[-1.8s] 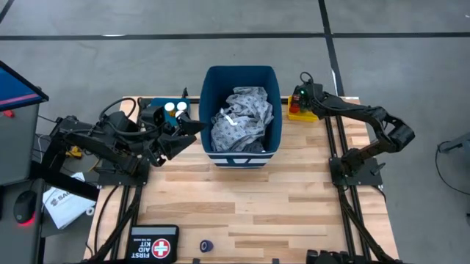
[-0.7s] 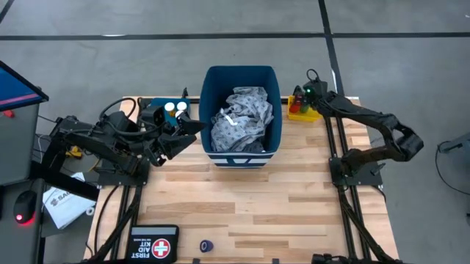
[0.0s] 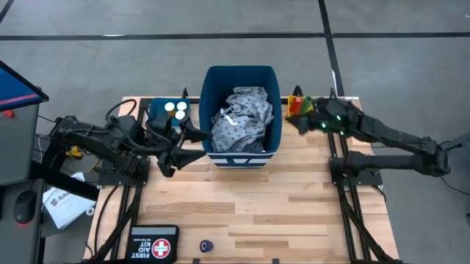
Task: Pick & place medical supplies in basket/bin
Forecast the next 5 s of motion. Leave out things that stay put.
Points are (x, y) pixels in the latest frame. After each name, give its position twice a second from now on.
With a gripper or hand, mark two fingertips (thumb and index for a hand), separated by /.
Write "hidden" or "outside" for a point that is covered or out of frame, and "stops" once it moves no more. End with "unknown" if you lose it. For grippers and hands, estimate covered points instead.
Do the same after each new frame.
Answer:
dark blue bandage roll: (206, 246) (206, 246) (206, 246) (206, 246) (206, 246) (206, 246) (206, 245) (211, 241) (220, 235) (227, 225) (236, 207)
robot's left gripper: (213, 135)/(207, 151) (200, 176)/(193, 192) (174, 233)/(163, 249) (187, 232)/(180, 248) (193, 233)/(192, 249) (200, 230)/(198, 246) (203, 236)/(199, 252) (210, 235)/(207, 249) (215, 234)/(214, 241) (219, 225)/(217, 231) (228, 204)/(228, 208)
robot's right gripper: (286, 117)/(291, 115) (281, 138)/(282, 134) (275, 142)/(274, 140) (275, 144)/(273, 142) (284, 144)/(280, 141) (285, 143)/(281, 141) (285, 140)/(282, 139) (286, 139)/(282, 137) (286, 139)/(282, 137) (288, 140)/(284, 138) (293, 157)/(288, 149)

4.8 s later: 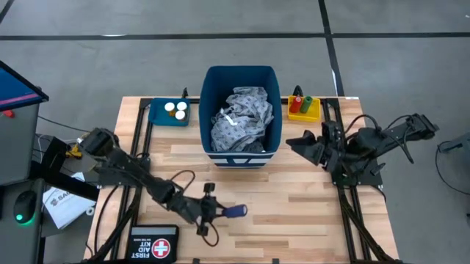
dark blue bandage roll: (235, 211) (239, 201) (242, 191) (244, 190) (246, 182) stops
robot's left gripper: (226, 212)/(225, 216) (228, 196)/(227, 200) (233, 190)/(233, 194) (235, 189)/(234, 193) (238, 184)/(238, 188) stops
robot's right gripper: (291, 148)/(286, 142) (294, 163)/(292, 154) (300, 184)/(296, 169) (280, 197)/(275, 182) (265, 196)/(261, 183) (258, 194)/(255, 181) (257, 190)/(255, 178) (258, 190)/(256, 178) (257, 190)/(255, 178) (255, 188)/(254, 179) (255, 185)/(254, 181)

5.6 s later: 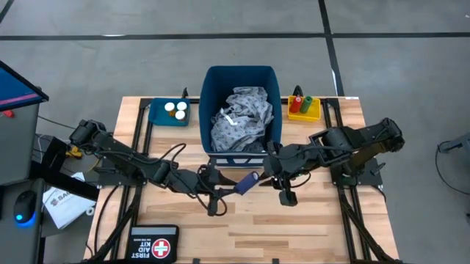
dark blue bandage roll: (247, 183) (247, 183) (248, 183) (247, 184) (247, 186) (247, 186) (265, 182) (287, 177) (294, 146) (305, 120) (315, 108)
robot's left gripper: (238, 185)/(238, 189) (239, 185)/(239, 189) (239, 185)/(239, 189) (239, 186)/(239, 190) (239, 186)/(239, 190) (239, 186)/(239, 190) (223, 180)/(223, 191) (208, 177)/(209, 189) (200, 177)/(202, 188) (192, 170)/(193, 181) (196, 161)/(197, 172)
robot's right gripper: (260, 184)/(259, 179) (260, 186)/(258, 176) (259, 184)/(257, 175) (257, 188)/(255, 179) (256, 185)/(255, 181) (256, 184)/(256, 183) (258, 184)/(258, 182) (291, 177)/(291, 176) (297, 145)/(298, 144) (309, 117)/(310, 116) (317, 107)/(318, 106)

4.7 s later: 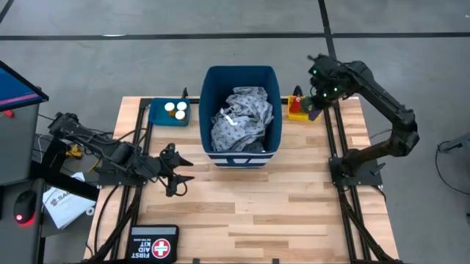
robot's left gripper: (193, 166)/(194, 177) (196, 159)/(198, 170) stops
robot's right gripper: (315, 108)/(316, 108) (316, 101)/(317, 101) (315, 101)/(316, 101) (315, 102)/(316, 102) (314, 99)/(315, 99) (313, 104)/(314, 104) (311, 105)/(313, 105) stops

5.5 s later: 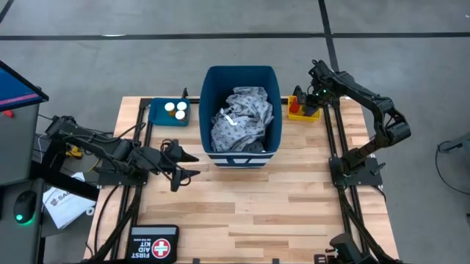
robot's left gripper: (199, 161)/(200, 171) (199, 160)/(200, 171) (199, 160)/(201, 171) (199, 160)/(201, 171) (200, 161)/(201, 172) (185, 143)/(185, 153) (186, 140)/(187, 147) (185, 151)/(185, 157) (187, 155)/(186, 161) stops
robot's right gripper: (308, 106)/(314, 107) (309, 107)/(315, 107) (309, 107)/(314, 107) (308, 102)/(314, 102) (294, 98)/(299, 98) (292, 119)/(293, 115) (293, 124)/(293, 120) (291, 120)/(292, 117) (299, 114)/(300, 110) (309, 110)/(309, 106) (309, 116)/(309, 111)

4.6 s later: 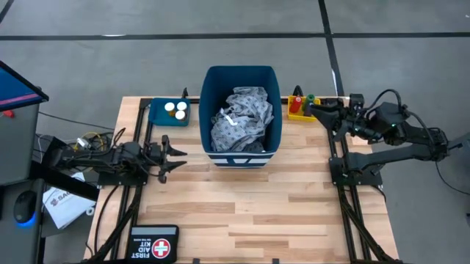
gloved hand: outside outside outside outside outside outside outside outside outside (1, 218)/(13, 205) (7, 214)/(20, 197)
robot's right gripper: (309, 110)/(309, 106) (312, 115)/(313, 110) (317, 122)/(318, 116) (323, 146)/(321, 140) (307, 157)/(305, 151) (296, 162)/(295, 156) stops

